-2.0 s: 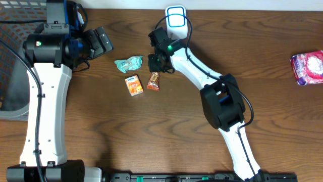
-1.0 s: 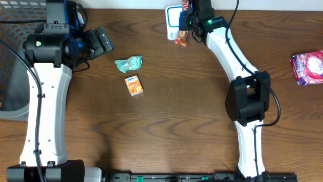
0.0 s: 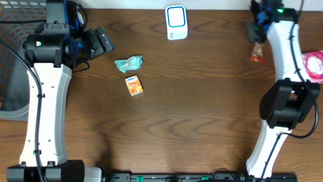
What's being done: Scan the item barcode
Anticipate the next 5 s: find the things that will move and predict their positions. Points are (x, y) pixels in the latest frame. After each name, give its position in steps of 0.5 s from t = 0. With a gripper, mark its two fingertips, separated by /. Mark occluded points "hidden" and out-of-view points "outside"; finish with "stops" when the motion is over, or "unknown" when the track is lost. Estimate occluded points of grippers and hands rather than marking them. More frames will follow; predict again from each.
red-orange candy bar: (259, 43) (270, 54) (273, 57) stops
small orange tissue pack: (134, 85) (134, 85) (134, 85) (134, 85) (135, 86) (145, 88) (160, 87) hidden (167, 83) (172, 76) (168, 84)
robot's right gripper: (263, 36)/(263, 36) (266, 45)/(289, 45) (177, 40)/(191, 39) (133, 76)/(146, 75) (134, 86)/(140, 85) (157, 90)/(158, 90) (168, 76)/(184, 70) (154, 93)/(165, 85) (164, 88)/(164, 88) (173, 66)/(173, 66) (193, 79)/(195, 81)

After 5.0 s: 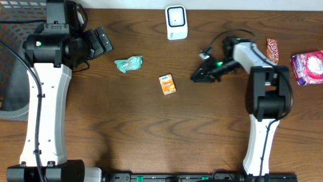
small orange tissue pack: (168, 84) (168, 84) (168, 84) hidden (165, 74) (172, 78) (183, 84) (181, 80) (173, 60) (186, 33) (183, 21)
robot's right gripper: (193, 79)/(195, 81) (190, 70)/(195, 71) (159, 84)/(167, 79) (168, 89)/(170, 88) (162, 77)/(162, 77) (174, 87)/(174, 87) (198, 76)/(203, 79) (183, 87)/(186, 88) (176, 62)/(176, 62) (188, 37)/(188, 37) (185, 25)/(185, 25)

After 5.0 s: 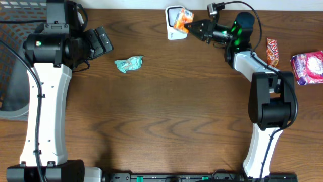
small orange tissue pack: (183, 21) hidden hidden hidden hidden (286, 53) (286, 49) stops
teal packet: (129, 64) (129, 64) (129, 64) (129, 64) (129, 64) (129, 64) (129, 64) (129, 64) (126, 64) (134, 65) (151, 60)
robot's right gripper: (185, 25)/(185, 25) (193, 13)/(193, 13) (182, 9)/(182, 9) (192, 18)/(192, 18) (267, 30)/(267, 30) (269, 39)/(295, 41) (199, 27)/(214, 30) (131, 38)/(151, 46) (122, 50)/(136, 63) (130, 62)/(138, 69) (155, 58)/(155, 59)

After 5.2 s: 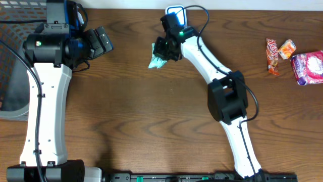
teal packet: (158, 56) (172, 25) (185, 15) (195, 11) (186, 15) (252, 32) (279, 54) (291, 76) stops
robot's right gripper: (158, 53)/(158, 53) (181, 8)/(181, 8) (182, 16)/(182, 16) (200, 5)/(200, 5) (181, 16)/(181, 16) (259, 22)/(259, 22) (284, 53)/(306, 58) (291, 46)/(320, 59) (275, 78)/(310, 91) (284, 116)/outside (268, 120)/(306, 126)

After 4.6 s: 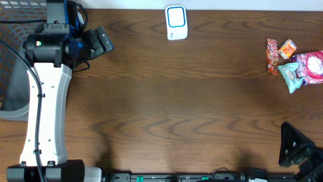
robot's left gripper: (83, 55)/(108, 42) (83, 55)/(108, 42) (83, 55)/(108, 42) (83, 55)/(108, 42) (83, 55)/(108, 42) (83, 55)/(108, 42) (83, 55)/(108, 42) (83, 55)/(108, 42) (83, 55)/(108, 42) (83, 55)/(108, 42) (85, 67)/(111, 56)
robot's right gripper: (285, 122)/outside (264, 115)/(302, 118) (242, 108)/(275, 103) (230, 105)/(260, 98) (225, 105)/(254, 97) (228, 105)/(255, 102) stops

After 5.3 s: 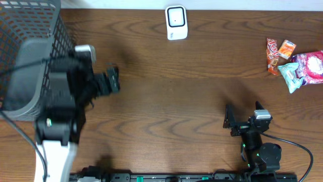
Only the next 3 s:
robot's left gripper: (90, 71)/(117, 70) (94, 97)/(121, 101) (89, 98)/(116, 101) (87, 99)/(114, 101) (88, 103)/(115, 104) stops

